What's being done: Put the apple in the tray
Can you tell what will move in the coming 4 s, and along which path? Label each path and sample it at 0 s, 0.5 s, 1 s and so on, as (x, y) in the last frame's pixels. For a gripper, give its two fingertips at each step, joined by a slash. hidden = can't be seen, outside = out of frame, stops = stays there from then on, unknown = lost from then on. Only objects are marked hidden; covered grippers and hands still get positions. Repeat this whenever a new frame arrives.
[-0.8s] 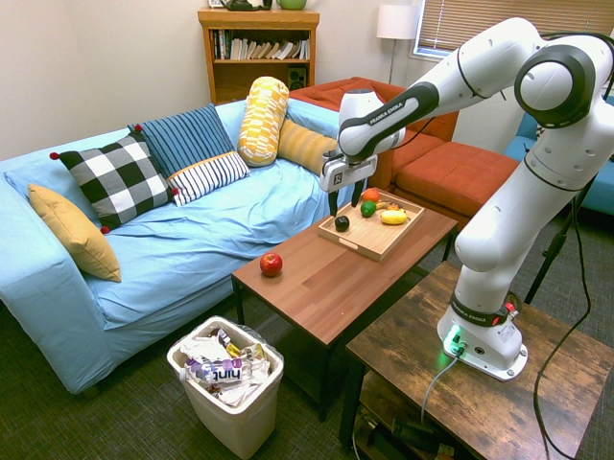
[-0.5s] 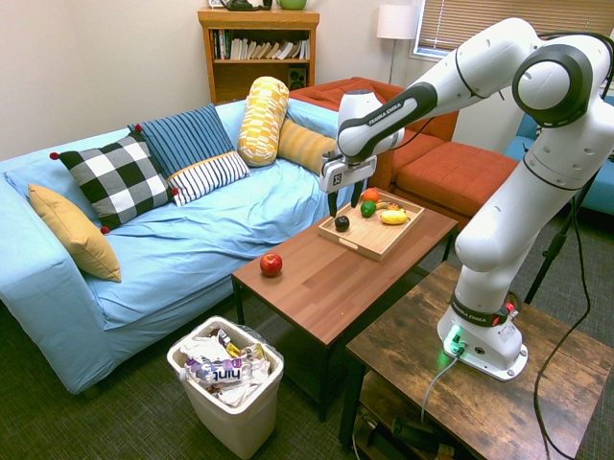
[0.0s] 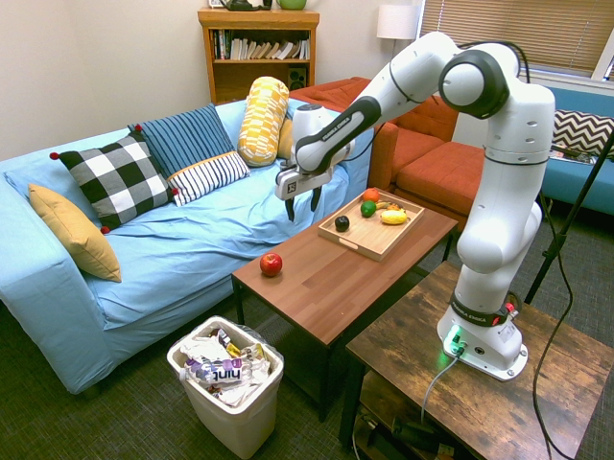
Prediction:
red apple: (272, 264) (272, 264) (272, 264) (272, 264) (272, 264) (277, 239) (307, 210) (348, 205) (365, 214)
robot gripper: (292, 220)/(313, 211) (265, 237)/(287, 226) (259, 253)/(281, 242) (263, 266)/(283, 254) (263, 271)/(283, 260) (268, 245)/(289, 235) (297, 215)/(318, 208) (339, 209)/(359, 204) (355, 218)/(375, 213)

